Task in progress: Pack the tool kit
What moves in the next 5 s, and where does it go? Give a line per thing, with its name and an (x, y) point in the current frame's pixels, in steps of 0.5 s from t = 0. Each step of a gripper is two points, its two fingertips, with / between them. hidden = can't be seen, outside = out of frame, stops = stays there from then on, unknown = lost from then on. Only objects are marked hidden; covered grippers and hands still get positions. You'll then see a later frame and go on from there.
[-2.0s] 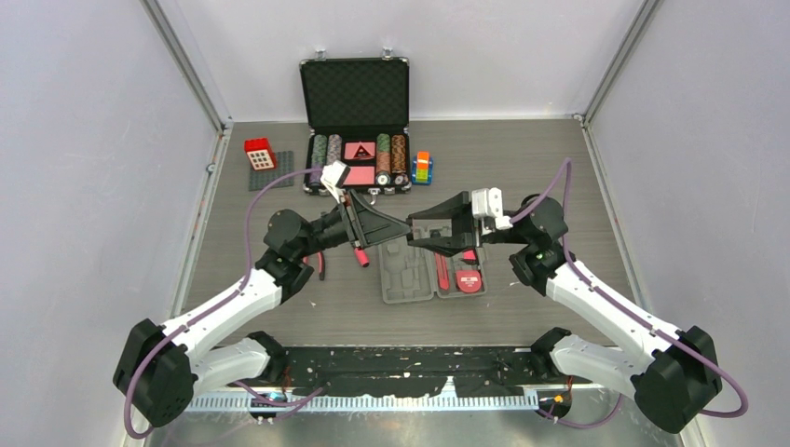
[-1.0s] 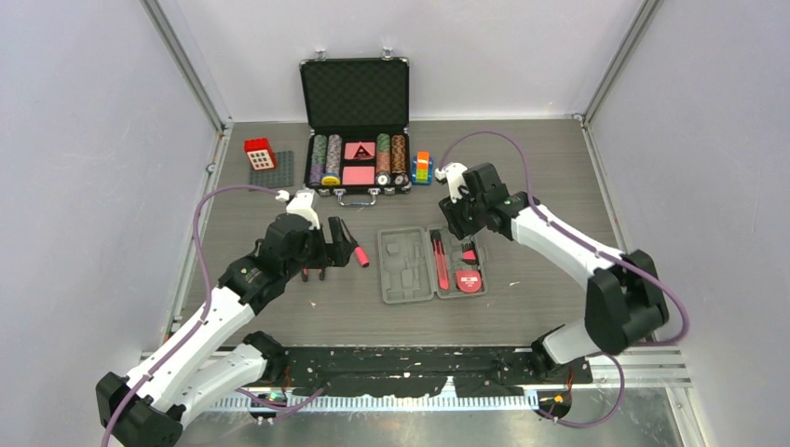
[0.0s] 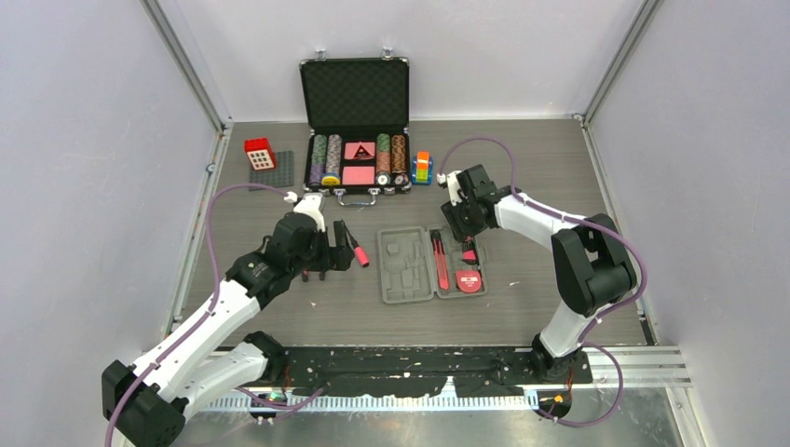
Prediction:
robot's left gripper: (322, 252)/(352, 252) (323, 253)/(353, 253) (324, 253)/(354, 254) (355, 258)/(380, 260) (378, 263)/(395, 264) (382, 266)/(392, 266) (383, 267)/(390, 268) (382, 267)/(388, 267) (376, 271)/(381, 271) stops
robot's right gripper: (457, 237)/(470, 229) (457, 235)/(472, 226) (456, 231)/(473, 221) (463, 223)/(474, 218) (465, 234)/(474, 231) (464, 235)/(472, 232) (462, 233)/(470, 230) (461, 234)/(471, 232) (454, 244)/(465, 241) (450, 247)/(464, 244) (459, 237)/(468, 234)

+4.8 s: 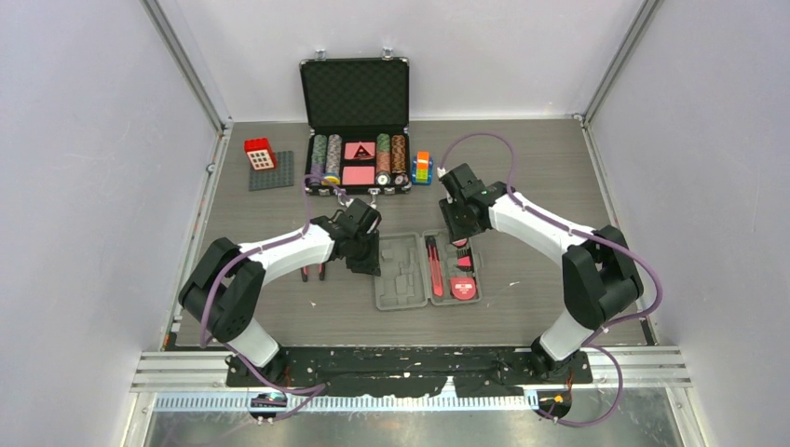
red-handled screwdriver: hidden hidden (355, 246) (355, 246) (364, 250) (382, 257) (400, 265) (411, 269) (416, 272) stops
robot's left gripper: (374, 272)/(379, 272) (369, 271)/(381, 271) (335, 246)/(365, 242) (340, 245)/(363, 243) (352, 248)/(362, 248) (356, 247)/(358, 246) (401, 260)/(403, 260) (415, 274)/(417, 273) (414, 272)/(422, 270) (406, 272)/(416, 269) (390, 259)/(397, 258)
robot's right gripper: (455, 238)/(466, 234) (459, 242)/(466, 240) (462, 227)/(475, 223) (473, 223)/(496, 218) (480, 227)/(505, 222) (481, 226)/(506, 221) (474, 231)/(498, 225) (471, 237)/(495, 230) (467, 244)/(489, 236) (458, 248)/(476, 242) (436, 257)/(440, 255)

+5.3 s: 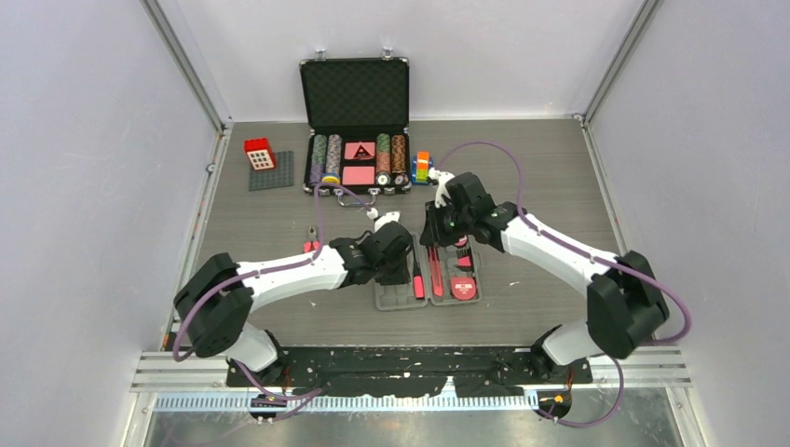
robot's left gripper: (404, 277)/(408, 276) (410, 285)/(415, 284) (414, 286)/(420, 285) (417, 286)/(418, 286) (418, 287)/(419, 287) (418, 288)/(418, 287) (417, 287)/(418, 287) (411, 286)/(417, 284) (364, 252)/(394, 245) (292, 258)/(323, 247) (300, 259)/(322, 252)
robot's right gripper: (421, 242)/(424, 241) (418, 242)/(420, 241) (414, 241)/(416, 240) (412, 243)/(414, 243) (413, 245)/(413, 245) (416, 246)/(416, 246) (415, 248)/(415, 247) (414, 238)/(419, 236) (443, 208)/(457, 205) (467, 221)/(495, 217) (473, 223)/(502, 219)

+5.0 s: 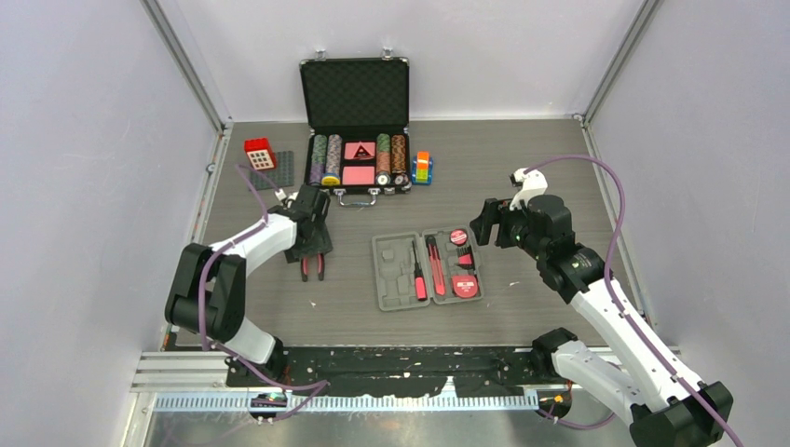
red and black pliers: (312, 256) (325, 264) (347, 281) (351, 285) (351, 280) (354, 251) (362, 227) (364, 224) (368, 226) (372, 229) (375, 236)
robot's left gripper: (299, 259)/(322, 252) (316, 261)/(334, 256) (339, 284)/(361, 283) (347, 278)/(365, 277) (346, 269)/(361, 268) (347, 241)/(361, 241) (356, 217)/(368, 218) (358, 217)/(369, 215) (361, 218)/(372, 216) (340, 220)/(364, 218) (332, 223)/(365, 235)
robot's right gripper: (473, 223)/(502, 219) (473, 225)/(502, 221) (474, 226)/(503, 222) (473, 227)/(501, 223) (465, 231)/(492, 226) (439, 232)/(459, 230) (388, 245)/(405, 233) (368, 244)/(384, 221) (359, 242)/(368, 228) (371, 235)/(375, 228) (390, 241)/(391, 232)

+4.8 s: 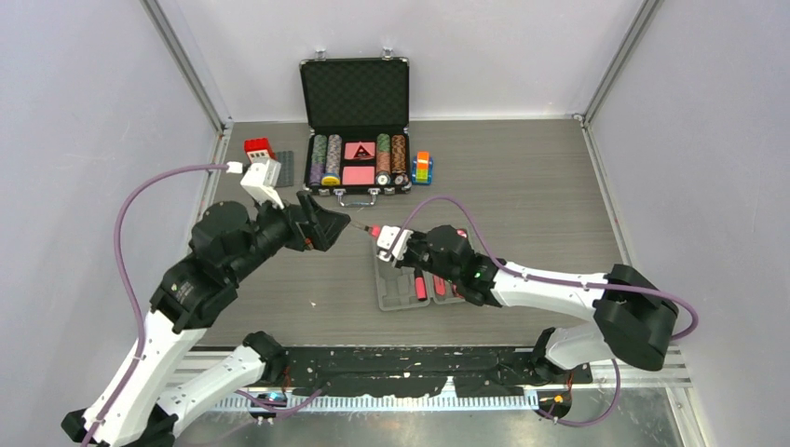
red and black pliers: (374, 231) (377, 247) (378, 258) (376, 259) (375, 260) (376, 259) (381, 259) (388, 259) (389, 262) (390, 264) (389, 268)
robot's left gripper: (319, 211)/(352, 215) (351, 238)/(380, 253) (367, 251)/(391, 264) (374, 273)/(389, 281) (380, 275)/(389, 279) (372, 269)/(384, 274) (375, 272)/(391, 273) (383, 266)/(398, 265) (387, 274)/(402, 271) stops
robot's right gripper: (388, 238)/(391, 230) (389, 245)/(389, 236) (387, 250)/(386, 242) (385, 249)/(385, 241) (384, 251)/(383, 243) (388, 254)/(395, 220) (441, 238)/(476, 219) (458, 240)/(496, 227) stops

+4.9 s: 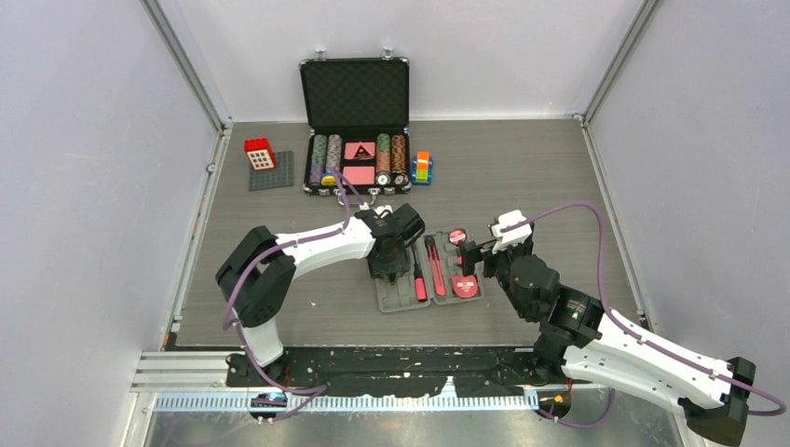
robot's left gripper: (385, 276)/(401, 272) (377, 276)/(404, 268) (368, 289)/(384, 282) (373, 289)/(380, 285) (379, 289)/(382, 287) (385, 287)/(385, 287) (385, 287)/(385, 287) (369, 276)/(372, 273) (366, 274)/(368, 273) (376, 273)/(378, 272) (378, 275)/(379, 274)
robot's right gripper: (460, 242)/(498, 228) (450, 248)/(486, 231) (406, 251)/(434, 233) (390, 257)/(403, 251) (392, 265)/(400, 262) (396, 264)/(402, 262) (396, 264)/(403, 262) (388, 254)/(402, 247) (379, 266)/(385, 263) stops

